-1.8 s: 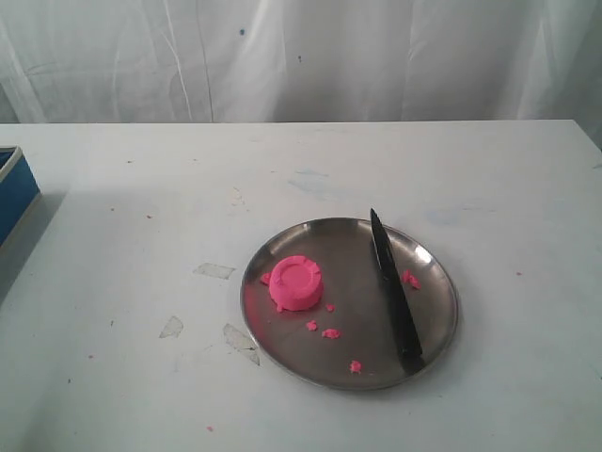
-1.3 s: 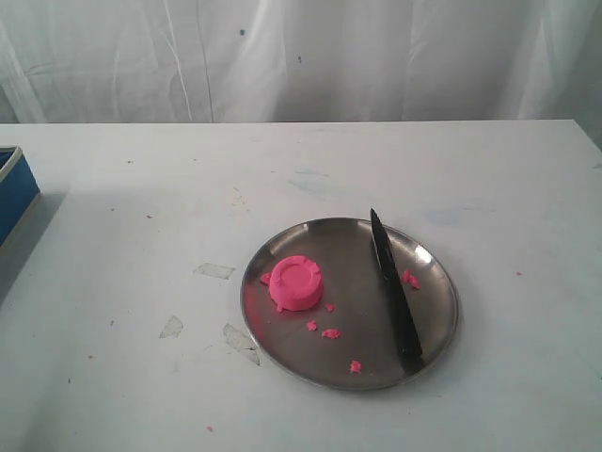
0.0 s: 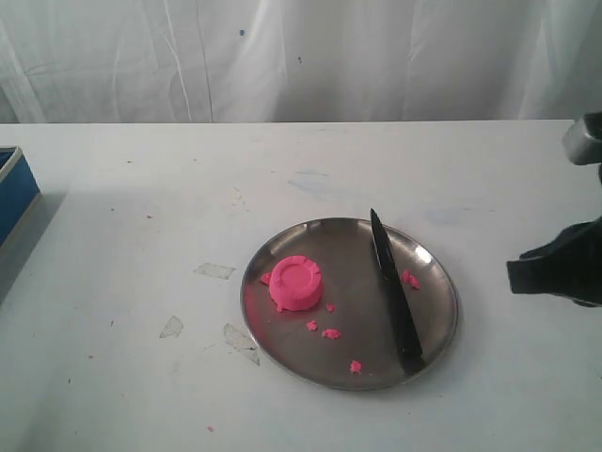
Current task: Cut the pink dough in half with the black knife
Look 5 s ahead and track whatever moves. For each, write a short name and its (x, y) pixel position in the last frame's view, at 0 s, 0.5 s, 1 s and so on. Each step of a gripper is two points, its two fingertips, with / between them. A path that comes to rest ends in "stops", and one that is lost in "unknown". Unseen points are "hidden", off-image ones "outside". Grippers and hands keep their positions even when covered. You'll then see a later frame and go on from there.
black knife: (393, 283) (393, 283) (393, 283) (393, 283) (393, 283) (391, 283) (379, 283) (387, 292) (423, 317) (419, 324) (417, 338)
robot's right gripper: (522, 269)/(522, 269) (396, 235)/(396, 235) (378, 294)/(399, 286) (388, 297)/(423, 278) (378, 311)/(417, 293) (381, 329)/(418, 310) (392, 331)/(411, 322) (402, 321)/(422, 312) (455, 364)/(477, 352) (439, 371)/(461, 360) (449, 393)/(469, 380)

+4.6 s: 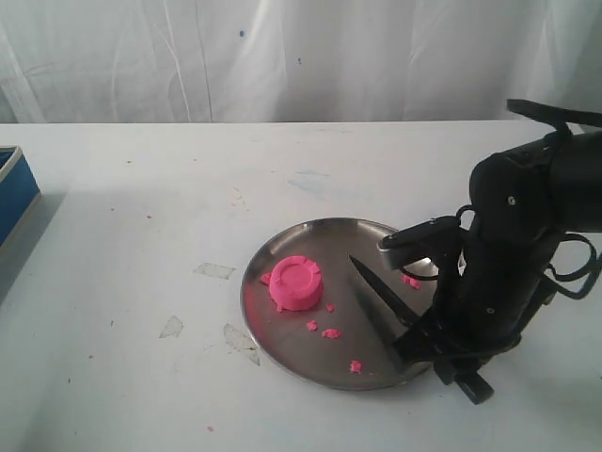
black knife: (416, 324) (418, 341) (411, 342) (410, 342) (410, 342) (410, 342) (410, 342) (410, 342) (412, 341) (409, 333) (400, 265)
robot's right gripper: (441, 379)/(463, 369) (450, 396)/(469, 383) (442, 397)/(469, 378) (433, 379)/(466, 356) (452, 284)/(489, 278) (409, 311)/(434, 315) (443, 375)/(486, 381) (431, 389)/(468, 393) (410, 395)/(442, 404) (422, 405)/(434, 409) (402, 318)/(412, 322)

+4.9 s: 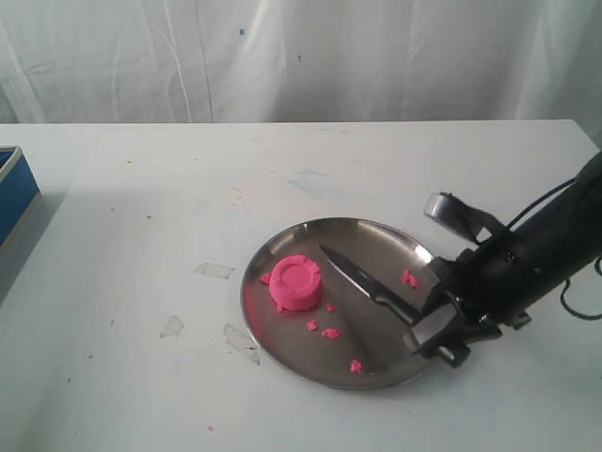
black knife: (390, 299) (440, 127) (581, 83) (576, 90) (584, 75) (557, 104) (444, 204) (432, 210) stops
robot's left gripper: outside outside outside outside outside (186, 246)/(189, 249) (248, 268)/(250, 271) (248, 296)/(249, 300) (261, 280)/(262, 283) (262, 279)/(263, 282) (283, 276)/(284, 279)
robot's right gripper: (404, 346)/(414, 350) (464, 191)/(478, 190) (562, 172)/(582, 174) (555, 179)/(574, 182) (560, 163)/(579, 166) (557, 181)/(576, 182) (462, 277)/(477, 271) (448, 269)/(463, 265) (443, 268)/(458, 265) stops

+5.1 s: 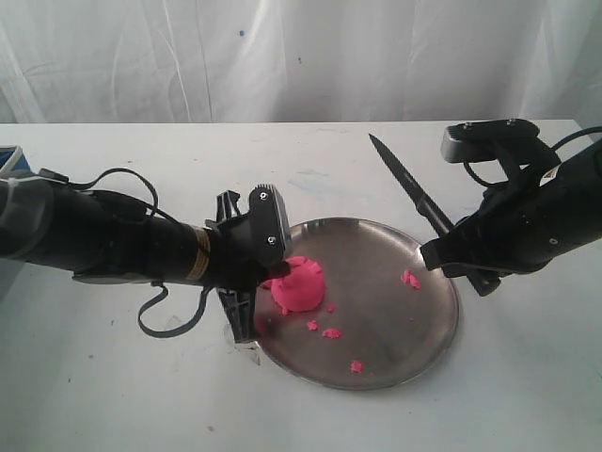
black knife: (429, 209) (429, 209) (417, 223) (393, 250) (378, 262) (363, 274) (360, 279) (361, 289) (364, 299) stops
pink dough: (298, 284) (308, 286) (322, 288) stops
robot's left gripper: (285, 270)/(286, 274) (265, 273)/(266, 276) (309, 278)/(310, 282) (223, 178)/(226, 180) (279, 233)/(282, 235) (304, 185)/(307, 187) (297, 221)/(299, 223) (286, 225)/(288, 227) (302, 241)/(304, 243) (302, 250)/(304, 252) (300, 250)/(302, 252)
robot's right gripper: (443, 270)/(458, 267) (443, 270)/(458, 267) (443, 270)/(458, 267) (402, 324)/(414, 316) (393, 336)/(405, 327) (399, 326)/(408, 313) (401, 319)/(411, 307) (402, 341)/(413, 329) (400, 352)/(410, 340) stops

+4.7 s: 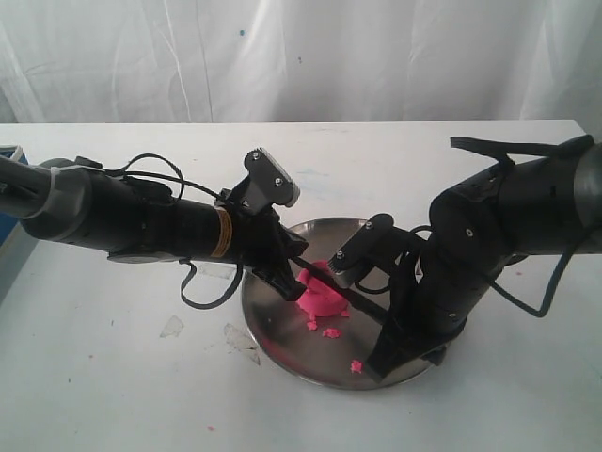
robot's left gripper: (301, 249)/(303, 251) (300, 251)/(302, 253) (299, 250)/(302, 252) (296, 250)/(298, 252) (295, 251)/(297, 253) (294, 253)/(296, 255) (294, 254)/(296, 256) (293, 256)/(295, 258) (290, 260)/(292, 262) stops
robot's right gripper: (398, 355)/(408, 343) (396, 354)/(406, 342) (394, 355)/(405, 344) (393, 353)/(403, 342) (392, 352)/(402, 341) (392, 352)/(402, 341) (392, 352)/(402, 341) (392, 353)/(402, 341) (387, 352)/(402, 336) (384, 346)/(399, 330) (384, 337)/(399, 322)

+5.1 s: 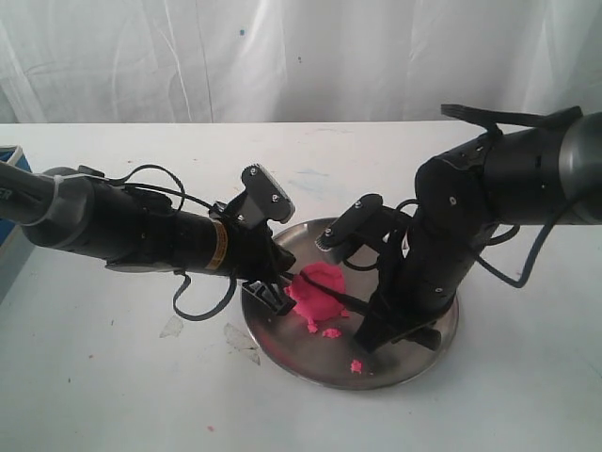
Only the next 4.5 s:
black knife: (362, 307) (361, 311) (360, 315) (360, 315) (360, 315) (359, 315) (358, 313) (355, 310) (350, 305) (346, 300)
robot's right gripper: (386, 338)/(400, 322) (389, 338)/(400, 326) (390, 349)/(401, 337) (389, 352)/(400, 340) (388, 351)/(399, 339) (388, 353)/(399, 341) (388, 354)/(399, 342) (382, 350)/(393, 339) (376, 345)/(387, 334) (374, 343)/(385, 332)

